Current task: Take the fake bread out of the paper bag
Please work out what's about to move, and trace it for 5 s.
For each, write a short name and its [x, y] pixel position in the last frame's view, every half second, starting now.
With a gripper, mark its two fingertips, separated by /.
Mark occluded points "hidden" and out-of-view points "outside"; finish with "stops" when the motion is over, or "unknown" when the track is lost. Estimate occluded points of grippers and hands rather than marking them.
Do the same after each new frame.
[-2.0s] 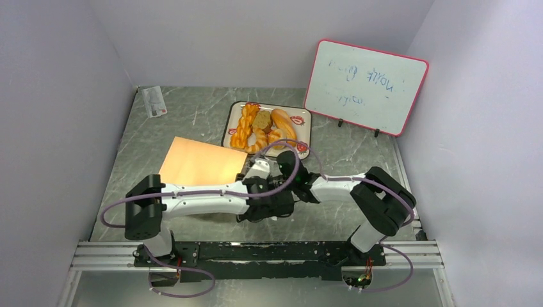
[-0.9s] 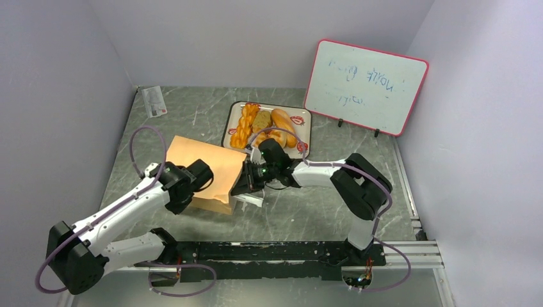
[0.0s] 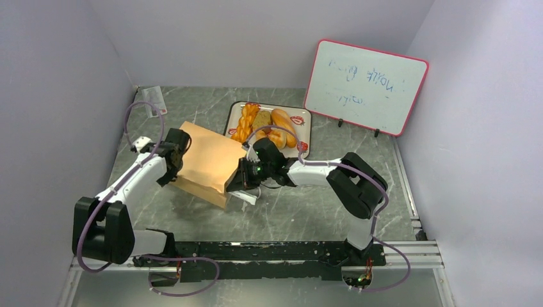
brown paper bag: [205, 164] [204, 156] [199, 157] [199, 157] [199, 157] [199, 157] [199, 157] [198, 156] [198, 156] [196, 155] [191, 152]
metal tongs with white handles: [227, 190] [226, 186] [230, 188] [224, 190] [219, 192] [216, 194] [214, 191] [214, 186] [216, 183] [215, 177] [208, 170]
robot's left gripper: [159, 182]/[162, 179] [160, 158]/[163, 155] [150, 144]/[153, 142] [154, 141]/[157, 140] [165, 147]/[173, 145] [179, 155]/[189, 155] [180, 156]/[190, 156] [180, 158]/[190, 158] stops
robot's right gripper: [228, 190]/[230, 190] [226, 186]/[228, 187] [231, 191]/[232, 192] [223, 191]/[225, 192] [220, 195]/[221, 196] [217, 195]/[219, 199] [213, 189]/[215, 194] [212, 183]/[215, 188] [217, 182]/[220, 187] [215, 174]/[218, 179] [208, 166]/[210, 170]

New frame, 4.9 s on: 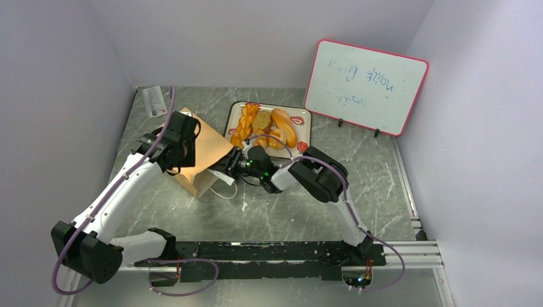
brown paper bag: [191, 152] [189, 151] [188, 151] [190, 152] [210, 157] [199, 154] [162, 145] [139, 143] [134, 145] stops
metal tongs with white handles: [208, 170] [207, 170] [221, 178] [245, 190] [264, 190] [252, 175] [200, 144] [174, 132] [174, 123] [233, 95] [286, 104]
orange fake bread piece: hidden hidden hidden [212, 173] [234, 168] [223, 161] [164, 125] [132, 112] [127, 100] [194, 61] [267, 70]
robot's left gripper: [179, 161]/[189, 162] [179, 161]/[190, 161] [178, 158]/[191, 158] [181, 154]/[193, 154] [185, 150]/[198, 149] [185, 144]/[197, 142] [142, 132]/[155, 126] [131, 141]/[144, 134] [127, 141]/[139, 133] [125, 138]/[138, 130] [133, 135]/[145, 128]
robot's right gripper: [209, 166]/[212, 171] [207, 167]/[209, 170] [220, 178]/[222, 181] [245, 192]/[248, 195] [267, 193]/[271, 194] [254, 176]/[259, 177] [197, 137]/[202, 137] [174, 142]/[179, 141] [175, 127]/[180, 126] [234, 99]/[240, 99] [287, 110]/[293, 110]

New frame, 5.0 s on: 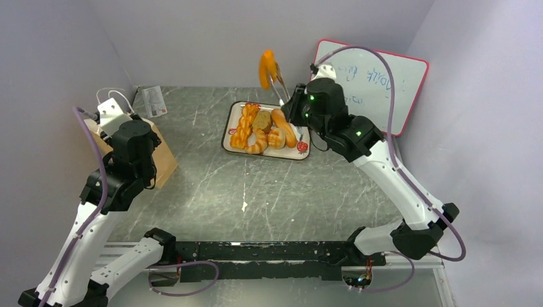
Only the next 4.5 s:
metal tongs with white handles: [285, 103] [297, 124] [304, 138] [304, 154] [312, 164] stops
orange fake bread piece: [267, 70] hidden hidden hidden hidden [300, 116] stops
robot's left gripper: [133, 135]/[145, 128] [135, 134]/[149, 127] [145, 134]/[148, 132] [172, 126]/[175, 125] [195, 110]/[198, 109] [201, 118]/[203, 117] [204, 121]/[205, 120] [197, 130]/[200, 129] [199, 136]/[202, 136] [188, 125]/[216, 125]
robot's right gripper: [285, 107]/[291, 108] [304, 130]/[310, 131] [303, 137]/[308, 137] [298, 136]/[310, 137] [297, 134]/[311, 135] [307, 136]/[324, 140] [308, 143]/[325, 147] [307, 143]/[327, 149] [316, 134]/[339, 144] [318, 135]/[343, 145]

